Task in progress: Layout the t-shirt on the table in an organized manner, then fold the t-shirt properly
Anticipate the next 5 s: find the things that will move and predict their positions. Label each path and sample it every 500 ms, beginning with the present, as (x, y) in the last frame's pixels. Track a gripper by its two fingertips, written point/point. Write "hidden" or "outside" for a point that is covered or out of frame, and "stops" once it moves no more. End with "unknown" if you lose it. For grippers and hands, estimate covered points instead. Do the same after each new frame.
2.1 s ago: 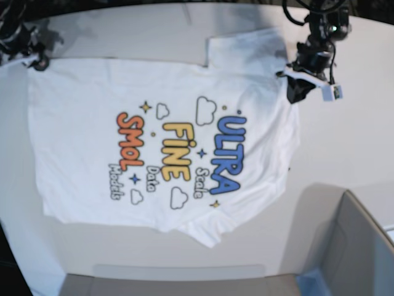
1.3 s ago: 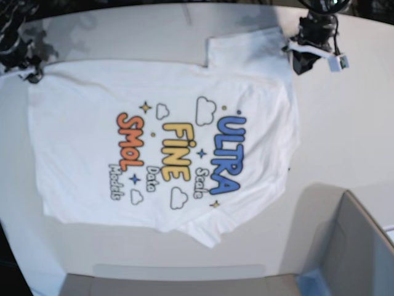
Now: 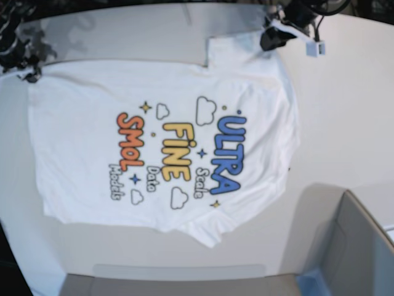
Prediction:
white printed t-shirt: (165, 139) (165, 139) (165, 139) (165, 139) (164, 139) (162, 138) (160, 138) (158, 141) (158, 149) (160, 158) (160, 160)
robot's left gripper: (268, 42)/(259, 43) (288, 43)/(280, 45) (288, 43)/(281, 45) (272, 40)/(265, 41) (267, 40)/(267, 40) (260, 37)/(260, 37) (271, 41)/(271, 41) (274, 63)/(273, 63) (273, 98)/(272, 98) (282, 123)/(282, 123) (275, 133)/(275, 133)
robot's right gripper: (34, 78)/(28, 72) (34, 78)/(28, 72) (34, 78)/(28, 71) (34, 78)/(28, 71) (34, 78)/(28, 71) (28, 75)/(27, 75) (13, 86)/(13, 85) (3, 106)/(2, 105) (9, 122)/(8, 121) (19, 146)/(18, 145) (18, 142)/(18, 141)

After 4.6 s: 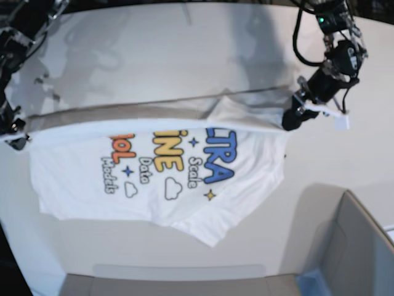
robot's left gripper: (281, 125)/(281, 125) (275, 135)/(275, 135) (282, 146)/(282, 147) (279, 145)/(277, 147) (289, 159)/(286, 160) (287, 139)/(285, 140) (287, 133)/(284, 134) (284, 128)/(282, 130) (283, 108)/(277, 115) (270, 99)/(261, 104) (280, 99)/(271, 106)
robot's right gripper: (18, 146)/(17, 145) (19, 143)/(18, 143) (24, 144)/(24, 143) (26, 149)/(20, 143) (17, 161)/(8, 154) (20, 115)/(15, 106) (30, 127)/(24, 119) (28, 130)/(22, 122) stops

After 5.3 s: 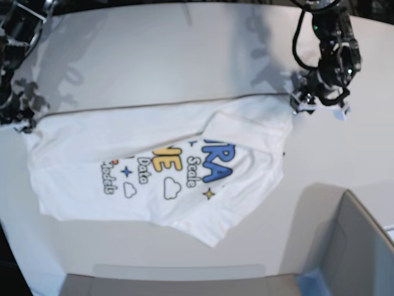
white printed t-shirt: (160, 162) (160, 162) (160, 162) (158, 158) (151, 144) (154, 122) (157, 106) (159, 103) stops
robot's left gripper: (295, 102)/(288, 109) (280, 107)/(271, 114) (276, 109)/(273, 112) (273, 103)/(272, 104) (270, 88)/(269, 88) (268, 64)/(267, 65) (284, 48)/(283, 49) (287, 49)/(284, 51) (278, 52)/(275, 55) (310, 60)/(308, 64) (289, 137)/(286, 140)
robot's right gripper: (29, 130)/(23, 123) (30, 130)/(23, 123) (27, 131)/(26, 130) (23, 123)/(22, 122) (12, 101)/(11, 100) (16, 85)/(15, 84) (11, 70)/(10, 69) (18, 73)/(13, 67) (19, 75)/(12, 68) (18, 76)/(11, 70) outside

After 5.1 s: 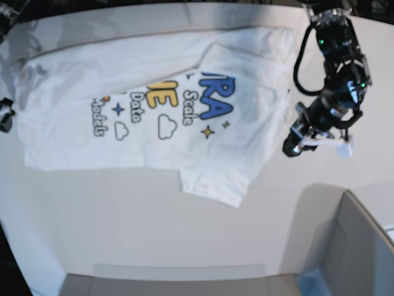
robot's left gripper: (278, 151)/(275, 154) (253, 188)/(237, 192) (254, 187)/(239, 188) (241, 206)/(225, 206) (245, 189)/(230, 188) (229, 186)/(221, 184) (228, 184)/(222, 182) (228, 183)/(222, 182) (221, 181)/(220, 181) (227, 192)/(227, 192) (230, 188)/(229, 188)
robot's right gripper: (7, 131)/outside (23, 141)/(12, 137) (27, 137)/(17, 133) (27, 137)/(16, 133) (30, 134)/(20, 130) (7, 145)/outside (15, 160)/(7, 154) (34, 158)/(27, 155) (32, 156)/(31, 155) (29, 146)/(29, 146) (21, 148)/(21, 148)

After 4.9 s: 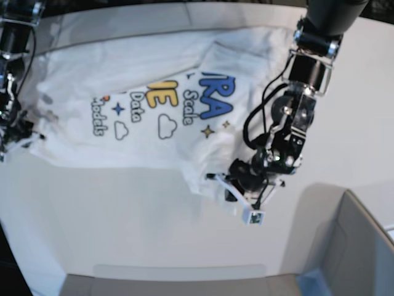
white printed t-shirt: (159, 104) (158, 101) (155, 96) (153, 91) (152, 86) (151, 80) (151, 78) (150, 75) (149, 73) (145, 69) (145, 69)
robot's left gripper: (223, 194)/(222, 194) (239, 167)/(238, 167) (249, 146)/(248, 146) (253, 128)/(252, 128) (248, 105)/(247, 105) (242, 90)/(241, 90) (244, 83)/(244, 83) (237, 65)/(237, 65) (230, 52)/(230, 53) (231, 47)/(231, 48) (232, 33)/(229, 38)
robot's right gripper: (26, 145)/(25, 145) (20, 151)/(19, 151) (15, 145)/(14, 144) (9, 126)/(8, 125) (10, 107)/(10, 107) (5, 104)/(4, 104) (1, 108)/(0, 108) (8, 109)/(8, 109) (5, 97)/(4, 97) (1, 95)/(1, 95) (9, 96)/outside

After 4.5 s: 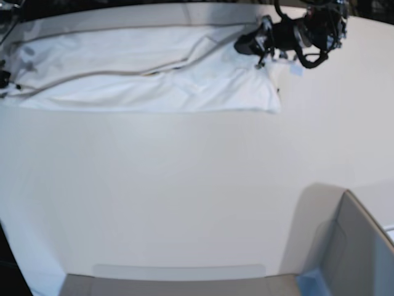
white printed t-shirt: (145, 69) (145, 69) (145, 69) (145, 69) (146, 76) (149, 92) (154, 115) (154, 115) (154, 115) (153, 114) (150, 112)
robot's left gripper: (231, 47)/(231, 48) (232, 33)/(229, 38) (278, 50)/(276, 56) (216, 82)/(214, 87) (210, 73)/(207, 77) (220, 85)/(216, 90) (227, 104)/(224, 109) (225, 102)/(222, 107) stops
robot's right gripper: (1, 95)/(1, 95) (9, 96)/outside (3, 115)/outside (36, 100)/(25, 96) (50, 85)/(39, 81) (59, 122)/(49, 119) (73, 118)/(61, 115) (38, 116)/(30, 110) (36, 120)/(28, 114) (33, 118)/(26, 113) (9, 117)/(9, 116)

